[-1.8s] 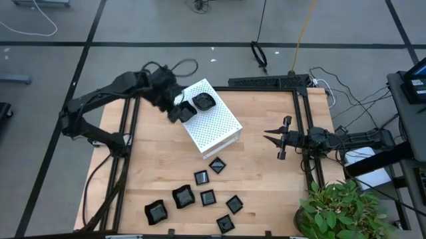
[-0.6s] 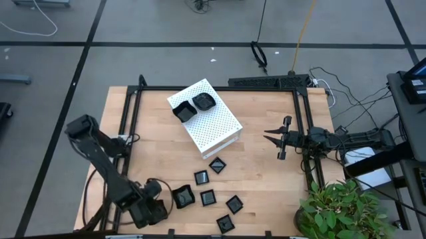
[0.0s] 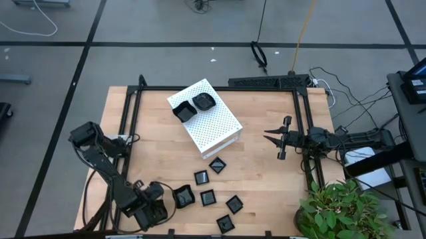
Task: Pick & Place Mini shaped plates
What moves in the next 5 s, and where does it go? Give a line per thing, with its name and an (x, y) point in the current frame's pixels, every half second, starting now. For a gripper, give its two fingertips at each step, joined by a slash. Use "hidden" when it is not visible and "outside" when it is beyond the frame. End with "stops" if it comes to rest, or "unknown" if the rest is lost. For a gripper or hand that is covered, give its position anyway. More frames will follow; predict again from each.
black wavy-edged plate: (156, 212) (156, 212) (160, 200) (165, 188) (174, 155) (180, 120) (183, 105) (180, 99) (179, 102) (181, 106) (182, 108)
robot's left gripper: (153, 198)/(156, 202) (153, 201)/(156, 205) (154, 202)/(155, 203) (155, 193)/(155, 193) (168, 136)/(168, 136) (171, 99)/(171, 99) (180, 102)/(181, 102) (176, 93)/(176, 93) (177, 98)/(177, 98) (177, 99)/(178, 100) (180, 92)/(181, 94)

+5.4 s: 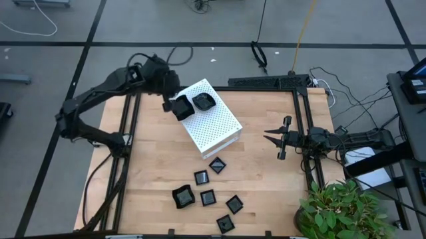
black wavy-edged plate: (183, 197) (183, 197) (183, 197) (183, 197) (183, 197) (183, 197) (183, 197) (184, 192) (185, 181) (181, 160) (169, 114)
robot's left gripper: (179, 88)/(180, 90) (174, 95)/(175, 95) (176, 98)/(176, 98) (186, 128)/(186, 129) (179, 167)/(180, 172) (173, 181)/(177, 190) (176, 182)/(179, 191) (179, 186)/(180, 191) (181, 188)/(181, 188) (175, 157)/(175, 157) (162, 110)/(162, 110)

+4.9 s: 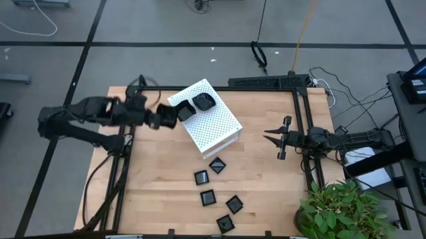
black wavy-edged plate: (167, 116) (178, 103) (180, 105) (182, 106) (183, 108) stops
robot's left gripper: (160, 115)/(160, 115) (169, 101)/(169, 101) (174, 102)/(174, 102) (174, 101)/(176, 102) (173, 89)/(177, 93) (168, 96)/(172, 99) (171, 101)/(175, 104) (173, 96)/(176, 99) (173, 128)/(174, 132) (167, 136)/(167, 141) (165, 134)/(165, 139)

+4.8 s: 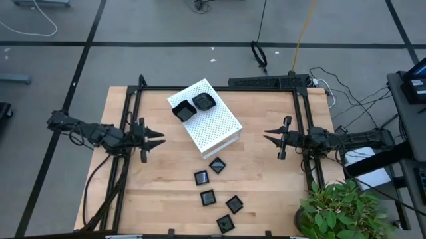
small black square dish: (217, 165) (217, 165) (217, 165) (217, 165) (217, 165) (218, 167) (219, 170) (221, 158) (224, 125) (223, 122) (224, 121)
robot's right gripper: (264, 136)/(264, 132) (266, 134)/(266, 131) (252, 141)/(253, 135) (224, 159)/(229, 152) (218, 163)/(222, 157) (219, 163)/(222, 159) (220, 161)/(220, 161) (222, 161)/(222, 161) (226, 120)/(226, 120) (226, 117)/(227, 115) (223, 121)/(227, 115)

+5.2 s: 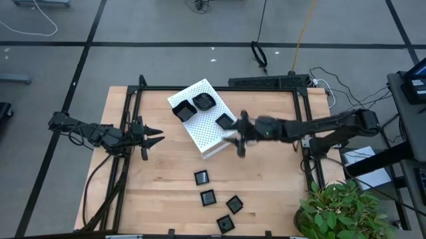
small black square dish: (234, 204) (234, 204) (234, 204) (234, 204) (234, 204) (235, 204) (232, 197) (225, 151) (226, 115) (226, 119) (225, 119)
robot's right gripper: (222, 135)/(223, 127) (233, 184)/(235, 174) (239, 196)/(243, 189) (238, 202)/(241, 196) (237, 202)/(240, 198) (237, 199)/(237, 199) (235, 194)/(235, 194) (228, 143)/(228, 143) (230, 107)/(230, 107) (231, 112)/(231, 112) (228, 112)/(230, 109)

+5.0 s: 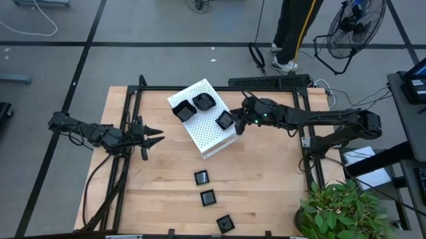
robot's right gripper: (228, 112)/(230, 109) (237, 109)/(241, 105) (235, 110)/(239, 106) (230, 114)/(233, 110) (225, 138)/(226, 131) (227, 212)/(225, 203) (229, 220)/(226, 214) (226, 217)/(223, 211) (226, 212)/(223, 207) (219, 213)/(219, 213) (231, 228)/(231, 228)

